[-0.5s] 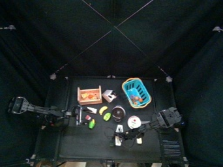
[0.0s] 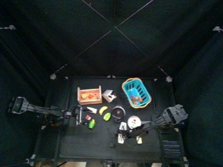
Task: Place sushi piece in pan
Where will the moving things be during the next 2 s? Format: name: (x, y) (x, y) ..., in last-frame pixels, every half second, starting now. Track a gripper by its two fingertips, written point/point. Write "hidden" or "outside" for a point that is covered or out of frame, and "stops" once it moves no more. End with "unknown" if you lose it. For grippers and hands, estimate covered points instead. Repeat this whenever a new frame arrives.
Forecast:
robot's right gripper: (116, 135)/(117, 130) (125, 129)/(127, 124) (131, 124)/(133, 121) (129, 123)/(132, 120) (128, 124)/(133, 119)

